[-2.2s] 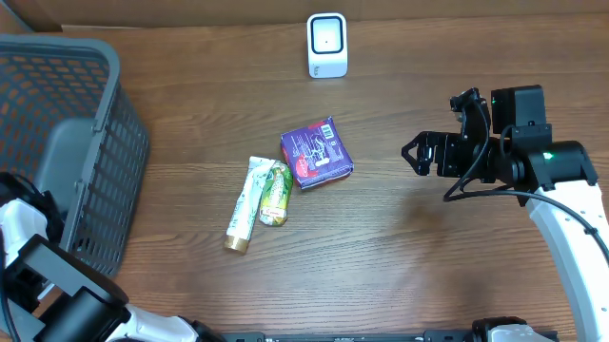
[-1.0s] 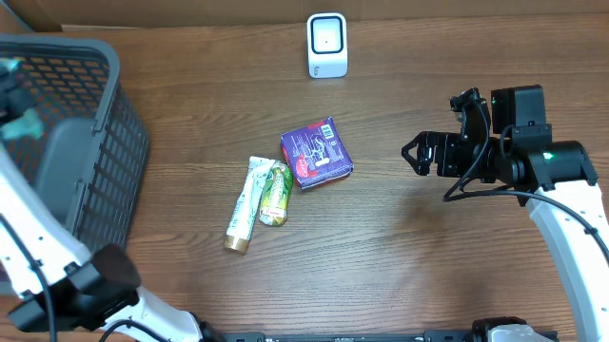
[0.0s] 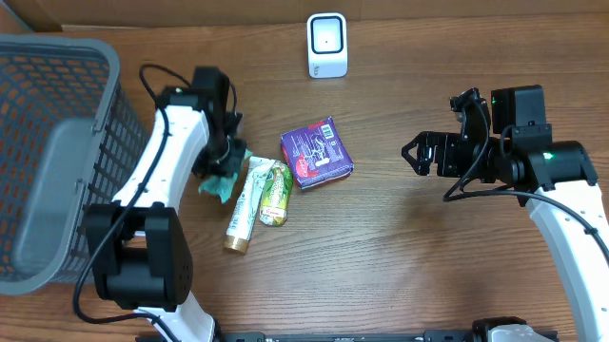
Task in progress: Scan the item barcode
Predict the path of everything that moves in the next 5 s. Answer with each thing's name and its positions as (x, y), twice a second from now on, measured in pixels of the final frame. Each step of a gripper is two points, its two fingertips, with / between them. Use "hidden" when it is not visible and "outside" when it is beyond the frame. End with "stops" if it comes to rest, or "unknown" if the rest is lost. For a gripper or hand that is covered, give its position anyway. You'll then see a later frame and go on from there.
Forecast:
purple package: (317, 153) (324, 151) (324, 151) (324, 151) (324, 151) (324, 151) (324, 151) (324, 151) (322, 152) (332, 154) (355, 157)
robot's left gripper: (224, 175)/(224, 175) (215, 179)/(251, 182) (210, 120)/(253, 124) (187, 112)/(245, 118) stops
robot's right gripper: (403, 153)/(445, 155) (403, 153)/(445, 155) (403, 153)/(445, 155) (402, 147)/(443, 148) (399, 146)/(438, 151) (396, 137)/(433, 152) (360, 144)/(395, 164) (343, 146)/(371, 169) (320, 165)/(341, 186) (335, 174)/(338, 176) (380, 176)/(382, 176)

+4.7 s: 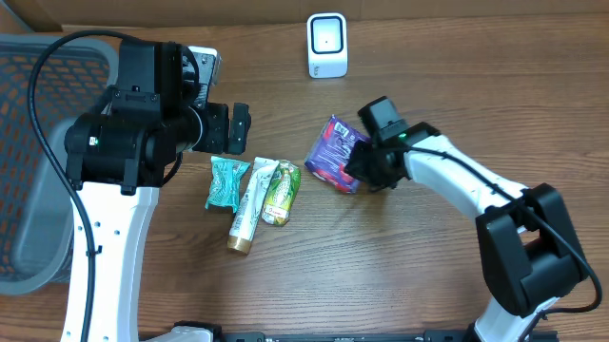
purple package: (340, 155) (365, 158) (374, 159) (374, 159) (373, 158) (366, 157) (381, 140) (396, 123) (401, 126) (419, 118) (421, 46)
robot's right gripper: (357, 175)/(360, 176) (389, 161)/(405, 160) (397, 160)/(419, 166) (385, 170)/(406, 180) (375, 170)/(395, 180) (374, 178)/(384, 184) (386, 186)/(387, 187) (410, 147)/(412, 147) (416, 151)/(418, 151) (431, 145)/(433, 146) (439, 68)/(441, 69)

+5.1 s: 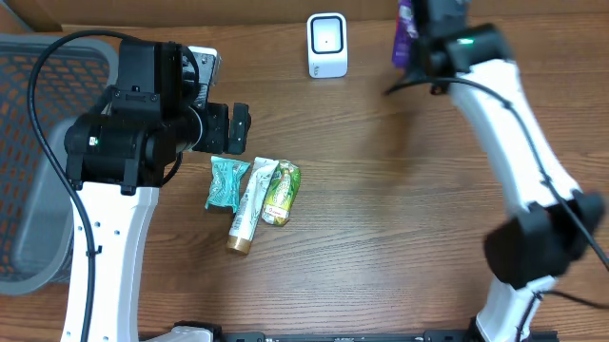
purple package: (421, 28) (385, 23) (356, 18) (352, 16) (353, 18) (431, 60) (495, 103) (511, 133) (523, 158) (524, 163) (524, 163)
robot's left gripper: (185, 115)/(244, 120) (185, 115)/(244, 120) (185, 115)/(244, 120) (185, 115)/(244, 120) (185, 115)/(244, 120) (185, 115)/(244, 120) (185, 115)/(244, 120) (184, 114)/(243, 120) (89, 132)/(156, 119) (52, 146)/(116, 121) (52, 146)/(116, 120)
robot's right gripper: (434, 52)/(436, 52) outside (376, 17)/(377, 16) (369, 17)/(370, 15) (372, 24)/(373, 22) (453, 69)/(456, 68) (504, 142)/(506, 144) (528, 168)/(529, 169) (510, 156)/(531, 191) (467, 121)/(501, 152) (327, 149)/(364, 162)

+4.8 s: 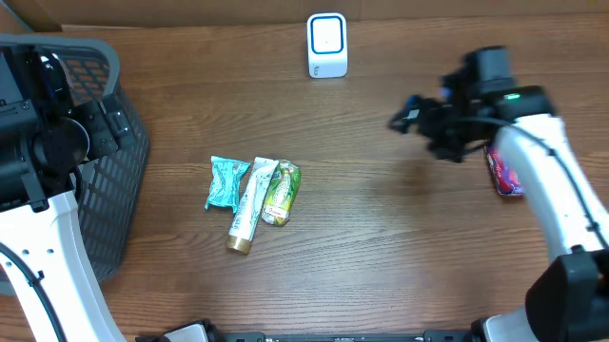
green snack pouch: (281, 193) (281, 193) (281, 193) (282, 192) (313, 165) (351, 127) (383, 57) (362, 16) (343, 22) (347, 26) (347, 33)
robot's right gripper: (380, 129)/(417, 147) (283, 184)/(319, 194) (268, 201)/(295, 209) (281, 206)/(284, 207) (320, 192)/(322, 192) (359, 135)/(359, 136) (393, 64)/(395, 64) (361, 30)/(363, 29) (357, 38)/(358, 36) (358, 38)/(359, 37) (366, 33)/(367, 32)

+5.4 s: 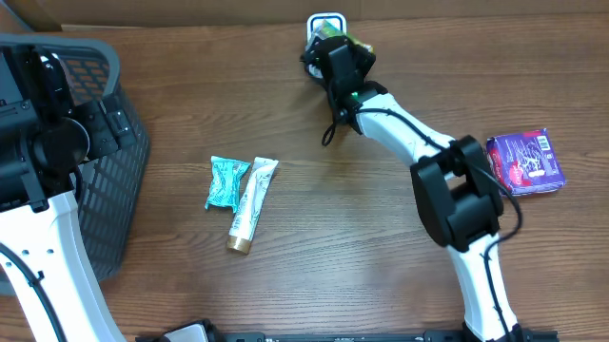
green snack pouch: (343, 41) (401, 37) (474, 123) (478, 139) (472, 138) stops
white tube with gold cap: (252, 204) (252, 204) (252, 204) (252, 204) (252, 204) (252, 204) (252, 204) (254, 204) (285, 199) (317, 199) (336, 204)
robot's right gripper: (351, 57)/(352, 55) (422, 76)/(424, 76) (459, 139)/(460, 140) (452, 136)/(476, 162) (366, 129)/(402, 153) (262, 178)/(300, 190) (245, 176)/(279, 188) (254, 185)/(269, 189) (288, 181)/(288, 181) (341, 185)/(341, 185) (336, 184)/(346, 189)

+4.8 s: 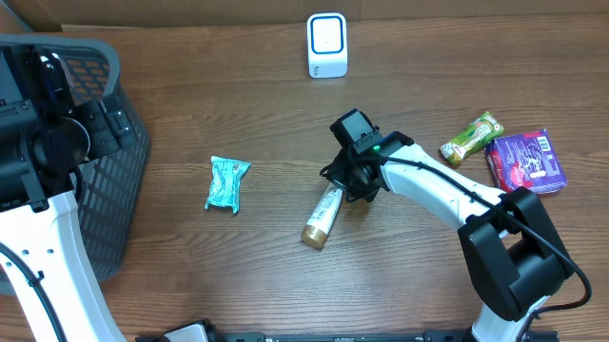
white tube with gold cap: (330, 202) (344, 206) (344, 206) (334, 197) (320, 180) (300, 160) (300, 160) (301, 164) (317, 178) (329, 184) (329, 184)
robot's right gripper: (342, 185)/(342, 185) (358, 199)/(377, 205) (355, 219)/(378, 221) (332, 244)/(354, 240) (294, 190)/(323, 179) (313, 131)/(345, 112) (304, 137)/(328, 141) (305, 165)/(328, 173) (351, 174)/(376, 178) (356, 141)/(384, 142) (297, 151)/(324, 135)

